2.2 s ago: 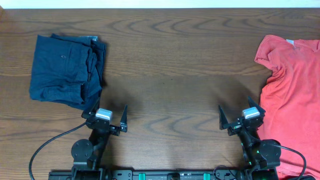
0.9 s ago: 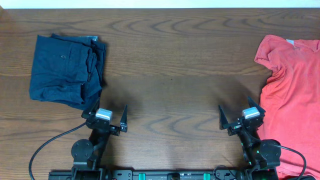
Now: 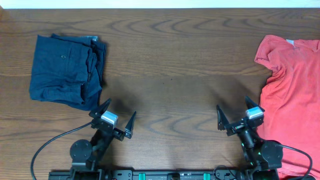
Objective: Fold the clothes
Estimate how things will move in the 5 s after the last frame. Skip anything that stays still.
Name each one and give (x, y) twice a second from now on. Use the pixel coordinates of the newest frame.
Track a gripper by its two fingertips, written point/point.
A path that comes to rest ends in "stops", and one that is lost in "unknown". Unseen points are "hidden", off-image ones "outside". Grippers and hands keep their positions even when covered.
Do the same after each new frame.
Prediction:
red T-shirt: (294, 105) (294, 105) (294, 105) (294, 105) (294, 105) (296, 102) (299, 98) (260, 80) (216, 107) stops
robot's left gripper: (111, 103)/(135, 116) (104, 89)/(131, 100) (108, 82)/(133, 87) (108, 80)/(133, 85) (107, 76)/(133, 82) (107, 76)/(133, 82) (100, 70)/(129, 78) (46, 78)/(94, 93) (60, 79)/(102, 89) (124, 53)/(149, 60) (172, 52)/(188, 62)
robot's right gripper: (218, 106)/(244, 97) (220, 95)/(246, 88) (224, 63)/(247, 65) (265, 50)/(283, 61) (270, 54)/(275, 58) (300, 34)/(300, 34) (315, 13)/(315, 13) (156, 48)/(172, 32) (183, 45)/(212, 30) (228, 46)/(258, 45) (227, 48)/(254, 52)

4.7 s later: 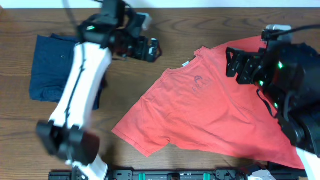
red T-shirt: (216, 107) (216, 107) (216, 107) (216, 107) (216, 107) (216, 107) (216, 107) (200, 97) (185, 88) (175, 85) (168, 82)
black garment: (289, 111) (289, 111) (289, 111) (289, 111) (289, 111) (289, 111) (289, 111) (288, 112) (286, 113) (283, 115) (282, 116)
robot's left gripper: (142, 47)/(164, 53) (183, 54)/(198, 66) (189, 58)/(195, 64) (166, 55)/(167, 55) (185, 56)/(198, 66) (195, 53)/(208, 66) (198, 57)/(205, 63) (182, 54)/(183, 55) (123, 36)/(128, 36) (135, 34)/(147, 36) (157, 53)/(169, 56)
robot's right gripper: (229, 48)/(258, 50) (223, 51)/(250, 55) (222, 54)/(248, 58) (223, 54)/(250, 58) (227, 57)/(254, 61) (227, 59)/(254, 63) (227, 58)/(254, 62) (228, 57)/(256, 62) (249, 56)/(271, 63) (257, 74)/(260, 76) (273, 82)/(273, 82)

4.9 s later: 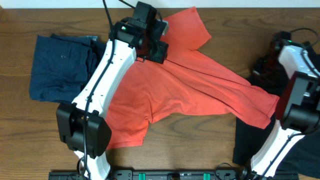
black garment: (281, 116) (288, 115) (288, 115) (288, 115) (293, 110) (298, 104) (302, 100) stops
robot's left gripper: (157, 52)/(169, 56) (156, 53)/(170, 58) (149, 54)/(166, 60) (129, 53)/(151, 63) (127, 57)/(150, 66) (126, 60)/(149, 69) (126, 59)/(150, 69) (133, 78)/(150, 84) (142, 98)/(155, 102) (144, 98)/(158, 102) (144, 96)/(159, 101)
robot's right gripper: (258, 79)/(258, 79) outside (279, 67)/(286, 72) (243, 104)/(252, 108) (248, 135)/(248, 135) (297, 144)/(297, 144) (312, 110)/(314, 119) (259, 88)/(266, 95) (242, 98)/(255, 107) (243, 113)/(259, 129) (253, 114)/(253, 114)

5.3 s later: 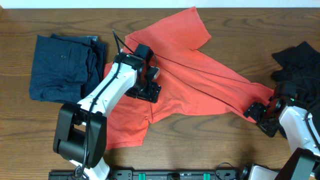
red T-shirt: (168, 82) (168, 83) (169, 83) (168, 82) (165, 82) (165, 82) (165, 82) (163, 81) stops
robot's left gripper: (144, 96)/(159, 101) (143, 97)/(160, 101) (143, 97)/(159, 102) (144, 95)/(160, 100) (144, 95)/(160, 99) (145, 92)/(162, 97) stops
robot's right gripper: (246, 115)/(261, 128) (254, 114)/(258, 119) (270, 104)/(270, 104) (259, 49)/(259, 50) (229, 74)/(241, 81) (223, 85)/(224, 85) (214, 85)/(218, 86) (226, 96)/(226, 96) (199, 78)/(199, 78) (207, 88)/(218, 90) (209, 89)/(216, 89)

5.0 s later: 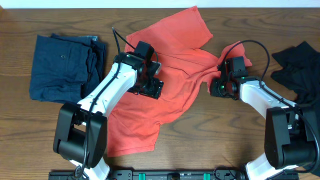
red T-shirt: (161, 80) (161, 80) (161, 80) (161, 80) (162, 80) (173, 82) (184, 85) (184, 85) (183, 86) (179, 92) (175, 93)
robot's left gripper: (146, 90)/(162, 95) (146, 91)/(162, 96) (146, 90)/(162, 95) (146, 90)/(162, 95) (146, 90)/(162, 95) (146, 90)/(162, 95) (145, 92)/(161, 97) (139, 113)/(155, 117) (144, 120)/(145, 120) (117, 131)/(117, 131) (107, 129)/(119, 125)
robot's right gripper: (210, 89)/(215, 90) (224, 100)/(224, 100) (238, 86)/(247, 88) (208, 92)/(219, 91) (223, 99)/(223, 99) (284, 84)/(284, 84) (279, 84)/(299, 94) (255, 80)/(272, 87) (253, 81)/(270, 88) (249, 77)/(266, 84) (240, 77)/(256, 83)

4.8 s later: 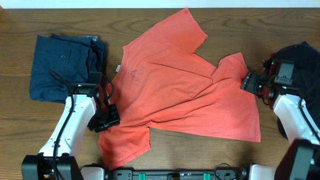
red T-shirt: (175, 93) (175, 93) (181, 95) (181, 95) (181, 95) (175, 94) (161, 90) (161, 90) (161, 90) (176, 92) (179, 93)
robot's left gripper: (108, 128)/(117, 125) (109, 129)/(121, 125) (129, 118)/(139, 118) (151, 87)/(160, 90) (153, 69)/(164, 73) (130, 61)/(137, 61) (125, 62)/(133, 61) (129, 62)/(143, 63) (140, 72)/(154, 74) (139, 72)/(153, 75) (148, 77)/(161, 82)
robot's right gripper: (243, 79)/(260, 86) (239, 73)/(251, 78) (265, 90)/(272, 97) (270, 69)/(279, 76) (255, 78)/(265, 84) (257, 87)/(269, 94) (248, 81)/(261, 87) (231, 67)/(244, 71) (229, 69)/(229, 69) (268, 78)/(279, 86) (264, 73)/(267, 75)

